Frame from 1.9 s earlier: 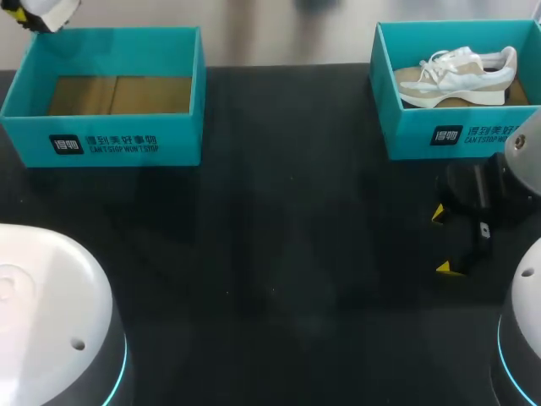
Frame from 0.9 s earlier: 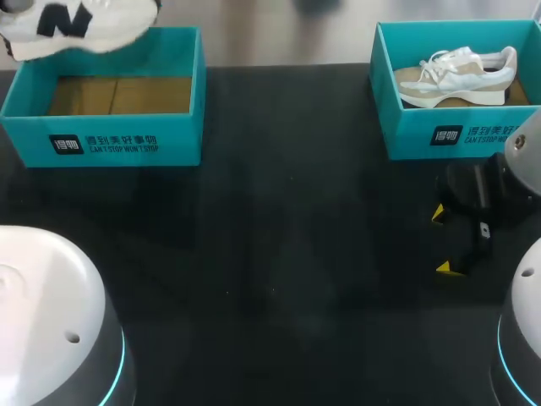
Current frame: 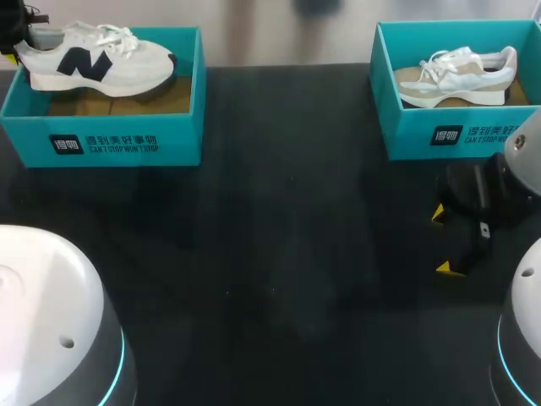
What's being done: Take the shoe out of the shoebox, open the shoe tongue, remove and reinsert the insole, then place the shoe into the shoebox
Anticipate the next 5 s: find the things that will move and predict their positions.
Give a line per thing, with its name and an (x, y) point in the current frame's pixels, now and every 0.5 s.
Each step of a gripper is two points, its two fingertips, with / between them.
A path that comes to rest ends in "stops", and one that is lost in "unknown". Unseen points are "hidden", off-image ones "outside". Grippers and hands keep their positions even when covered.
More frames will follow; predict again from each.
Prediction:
white sneaker with black logo: (96, 61) (100, 69) (102, 83) (104, 92) (107, 99) (111, 106) (114, 109) stops
robot's left gripper: (28, 66)/(19, 67) (33, 75)/(25, 76) (36, 89)/(28, 89) (37, 103)/(29, 104) (41, 117)/(33, 118) (49, 124)/(41, 125) (54, 129)/(46, 130) (58, 132)/(50, 133) (71, 119)/(34, 125) (63, 99)/(20, 103) (37, 82)/outside

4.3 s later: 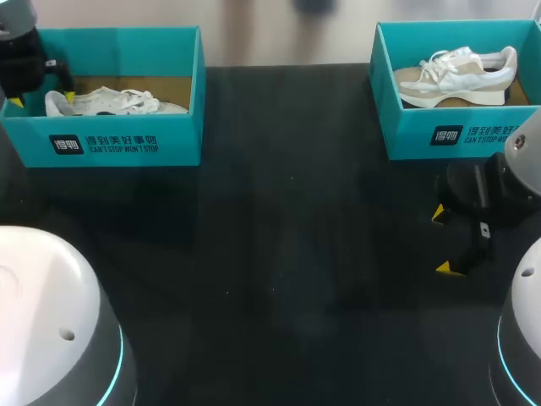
robot's left gripper: (69, 106)/(28, 111) (46, 87)/(0, 91) (29, 79)/outside stops
robot's right gripper: (442, 274)/(437, 229) (442, 274)/(437, 229) (442, 274)/(437, 229) (460, 197)/(469, 159) (467, 125)/(479, 96) (475, 105)/(491, 78) (482, 53)/(511, 35) (486, 44)/(517, 28) (492, 44)/(528, 33) (490, 53)/(527, 41) (490, 57)/(526, 49)

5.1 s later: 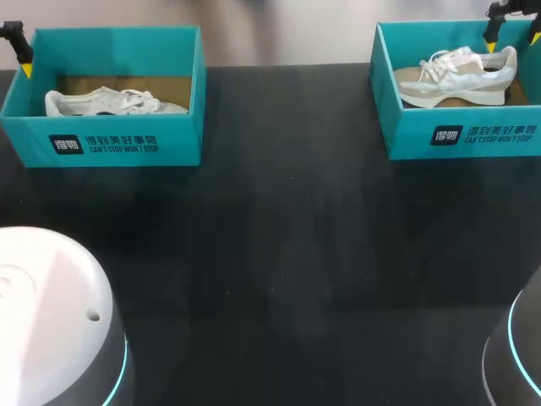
beige and white sneaker: (456, 79) (456, 79) (456, 79) (456, 79) (456, 79) (456, 79) (455, 76) (460, 57) (470, 30) (468, 13) (462, 3)
robot's right gripper: (490, 57)/(526, 49) (494, 65)/(531, 57) (494, 67)/(531, 59) (489, 76)/(522, 70) (490, 84)/(519, 80) (490, 89)/(515, 87) (501, 87)/(508, 86) (512, 65)/(520, 64) (533, 34)/outside (539, 10)/outside outside

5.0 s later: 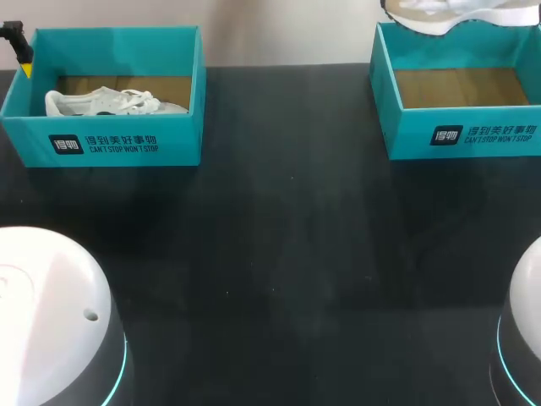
beige and white sneaker: (462, 3) (454, 9) (434, 37) (429, 47) (394, 89) (361, 147) (347, 178) (318, 210) (289, 242) (274, 261) (270, 272)
robot's right gripper: outside (532, 3)/outside (516, 40)/(527, 38) (519, 44)/(530, 42) (473, 105)/(484, 103) (441, 157)/(452, 155) (429, 181)/(439, 180) (414, 209)/(424, 207) (373, 242)/(383, 240) (347, 265)/(356, 264) (344, 273)/(353, 272)

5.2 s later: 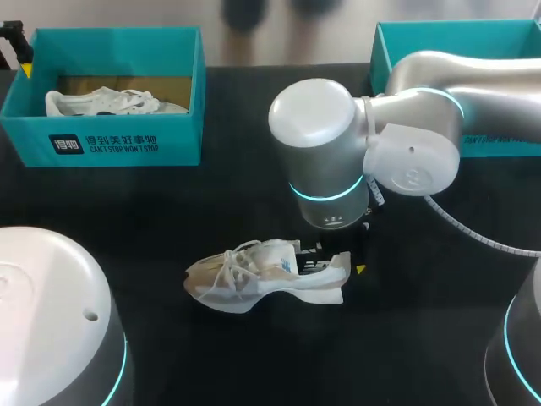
robot's right gripper: (346, 276)/(355, 275) (345, 277)/(358, 275) (321, 262)/(368, 255) (332, 242)/(378, 225) (360, 239)/(391, 214) (394, 243)/(408, 215) (417, 254)/(416, 218) (437, 274)/(432, 231) (442, 279)/(436, 236) (444, 292)/(437, 249) (429, 288)/(421, 247)

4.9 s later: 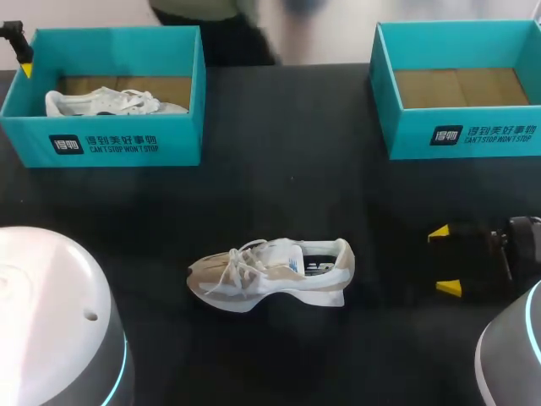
robot's right gripper: (435, 288)/(428, 247) (390, 289)/(384, 248) (377, 293)/(372, 252) (353, 296)/(352, 258) (340, 296)/(339, 258) (330, 296)/(329, 257) (322, 298)/(320, 260) (315, 298)/(312, 259) (311, 298)/(309, 262) stops

